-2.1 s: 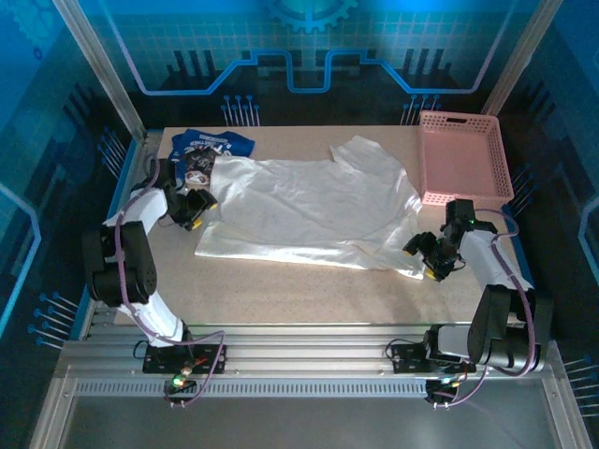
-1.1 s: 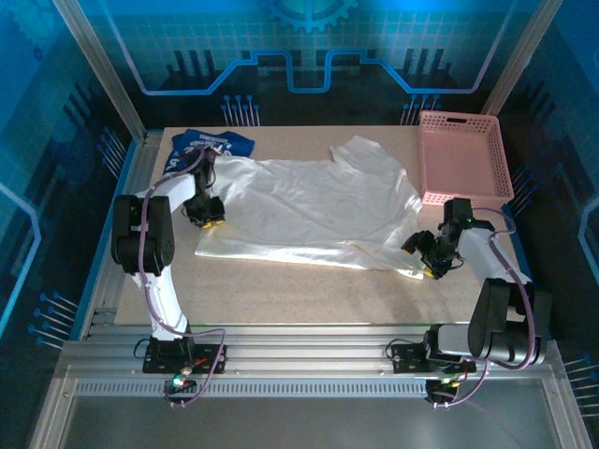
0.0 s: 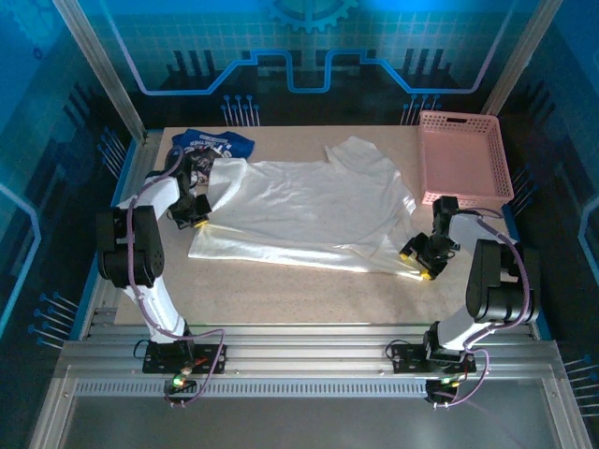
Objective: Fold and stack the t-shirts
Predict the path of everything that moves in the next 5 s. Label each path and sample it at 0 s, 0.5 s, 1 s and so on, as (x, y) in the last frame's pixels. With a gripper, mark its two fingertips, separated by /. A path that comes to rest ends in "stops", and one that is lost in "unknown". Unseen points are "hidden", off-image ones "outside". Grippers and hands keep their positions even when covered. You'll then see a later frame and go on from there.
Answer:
white t-shirt: (312, 211) (309, 213) (309, 213) (308, 221) (307, 231) stops
robot's left gripper: (202, 222)/(202, 222) (195, 229)/(201, 225) (217, 228)/(224, 222) (228, 250)/(229, 249) (220, 267)/(231, 254) (229, 226)/(250, 212) (235, 221)/(259, 213) (234, 226)/(258, 218) (233, 235)/(258, 227) (228, 247)/(251, 234) (236, 269)/(242, 265)
robot's right gripper: (405, 259)/(421, 273) (407, 257)/(423, 272) (405, 250)/(416, 259) (399, 261)/(407, 267) (403, 268)/(415, 278) (363, 270)/(379, 278) (360, 271)/(368, 275) (359, 257)/(359, 257) (340, 234)/(356, 240) (382, 231)/(399, 242) (389, 269)/(394, 272)

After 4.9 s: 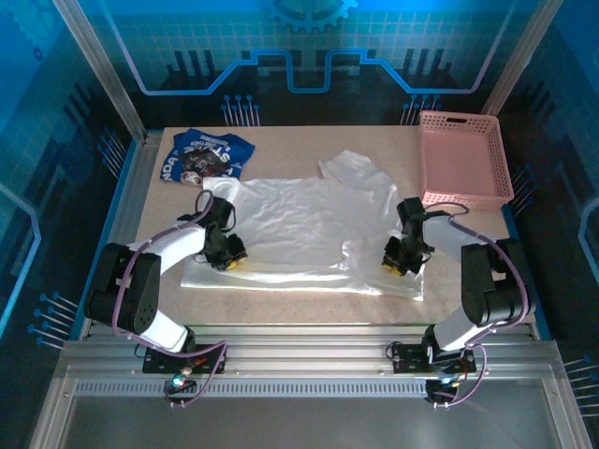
white t-shirt: (307, 232) (317, 242) (321, 247) (321, 247) (321, 247) (321, 247) (321, 247) (321, 246) (321, 244) stops
robot's left gripper: (236, 262)/(242, 259) (248, 279)/(254, 274) (239, 229)/(260, 213) (221, 191)/(239, 179) (212, 205)/(229, 194) (207, 210)/(223, 200) (203, 204)/(220, 195) (207, 200)/(218, 194) (212, 200)/(212, 200) stops
robot's right gripper: (387, 267)/(392, 270) (408, 282)/(413, 285) (393, 193)/(411, 203) (361, 157)/(377, 161) (352, 159)/(367, 162) (352, 167)/(357, 168) (355, 167)/(356, 167) (356, 167)/(357, 167) (357, 165)/(357, 166) (361, 151)/(361, 151) (366, 150)/(367, 150)

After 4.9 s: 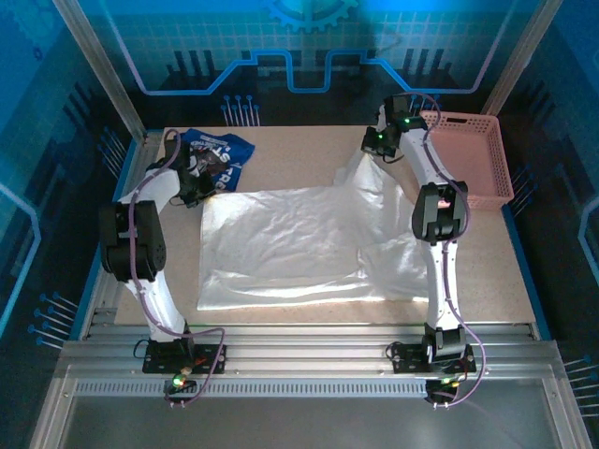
white t-shirt: (321, 240) (320, 241) (320, 248) (321, 257) (323, 261) stops
robot's left gripper: (211, 194)/(211, 194) (206, 194)/(207, 194) (199, 208)/(200, 208) (196, 231)/(197, 231) (195, 239)/(196, 239) (192, 267)/(210, 253) (230, 208)/(253, 196) (266, 220)/(289, 214) (265, 224)/(288, 217) (264, 226)/(287, 220) (262, 229)/(285, 223)
robot's right gripper: (364, 149)/(364, 149) (388, 159)/(388, 159) (396, 174)/(397, 174) (397, 204)/(398, 205) (401, 227)/(401, 227) (396, 245)/(409, 253) (375, 199)/(390, 205) (351, 226)/(365, 225) (356, 229)/(368, 227) (362, 234)/(363, 233) (363, 256)/(364, 256)

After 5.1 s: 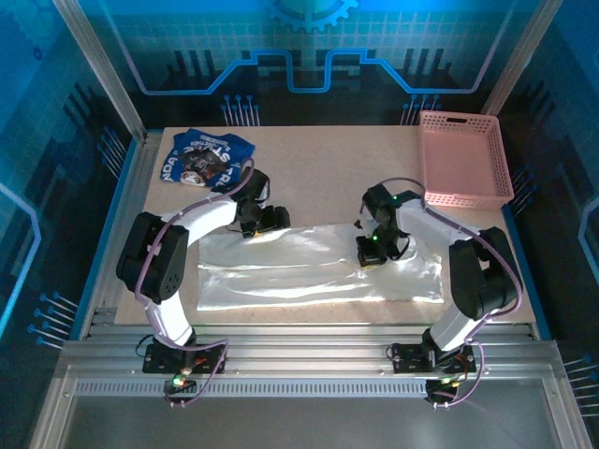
white t-shirt: (322, 265) (322, 265) (320, 260) (319, 239) (319, 239) (314, 234) (305, 224) (304, 210) (316, 202) stops
robot's left gripper: (261, 231)/(285, 226) (257, 234)/(281, 228) (238, 239)/(259, 229) (226, 224)/(247, 212) (227, 196)/(250, 184) (240, 246)/(248, 241) (235, 255)/(242, 250) (251, 269)/(260, 262) (287, 274)/(298, 266) (260, 247)/(275, 237) (246, 278)/(261, 271)
robot's right gripper: (364, 266)/(364, 266) (362, 233)/(382, 236) (376, 226)/(392, 233) (372, 194)/(388, 202) (374, 167)/(394, 177) (373, 237)/(379, 240) (352, 203)/(361, 207) (335, 157)/(342, 166) (357, 124)/(362, 141) (338, 178)/(354, 192) (323, 280)/(342, 289)

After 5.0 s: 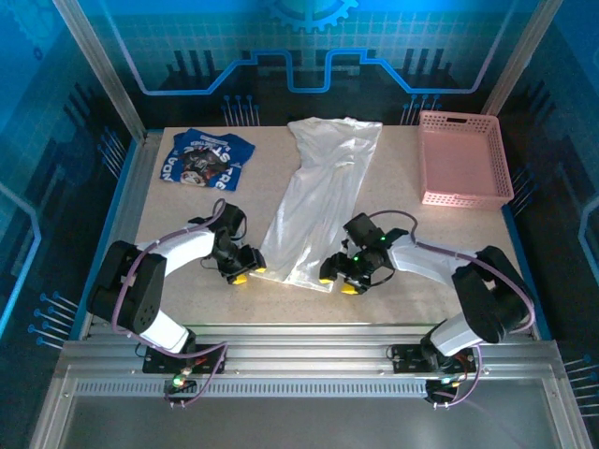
white t-shirt: (319, 201) (319, 201) (323, 207) (329, 211) (331, 208) (333, 204) (333, 203) (334, 199) (335, 195) stops
robot's left gripper: (246, 278)/(262, 270) (250, 278)/(255, 275) (264, 281)/(264, 280) (274, 308)/(274, 308) (283, 304)/(283, 304) (293, 227)/(294, 227) (297, 209)/(298, 208) (302, 203)/(302, 203) (305, 189)/(305, 189) (280, 154)/(295, 143) (277, 246)/(293, 235)
robot's right gripper: (323, 280)/(341, 289) (326, 285)/(332, 287) (331, 280)/(332, 280) (359, 309)/(360, 309) (367, 308)/(368, 309) (366, 246)/(367, 246) (369, 228)/(370, 228) (368, 220)/(369, 220) (366, 208)/(372, 212) (370, 155)/(382, 169) (371, 251)/(385, 267)

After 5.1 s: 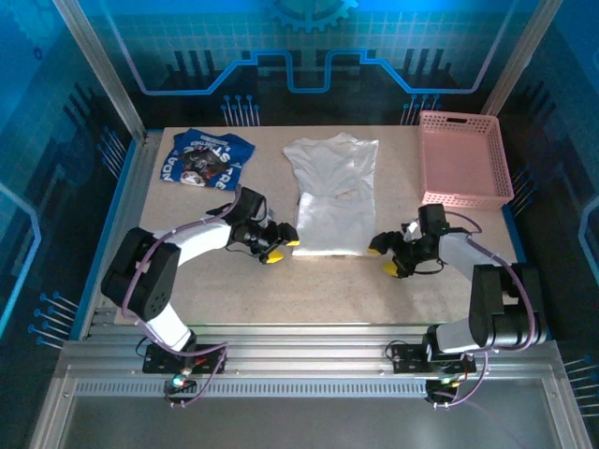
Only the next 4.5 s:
white t-shirt: (335, 194) (335, 194) (334, 206) (333, 220) (332, 231) (334, 223) (334, 216) (334, 210) stops
robot's left gripper: (282, 255)/(297, 243) (294, 255)/(305, 245) (297, 251)/(298, 251) (294, 291)/(294, 291) (290, 249)/(290, 249) (299, 197)/(299, 196) (300, 188)/(300, 187) (285, 167)/(300, 149) (280, 232)/(289, 225) (302, 222)/(308, 217)
robot's right gripper: (369, 251)/(382, 266) (366, 244)/(375, 255) (370, 249)/(371, 249) (374, 289)/(374, 290) (374, 252)/(375, 253) (375, 204)/(376, 205) (372, 197)/(374, 199) (382, 163)/(392, 177) (352, 203)/(361, 210) (350, 223)/(355, 226)

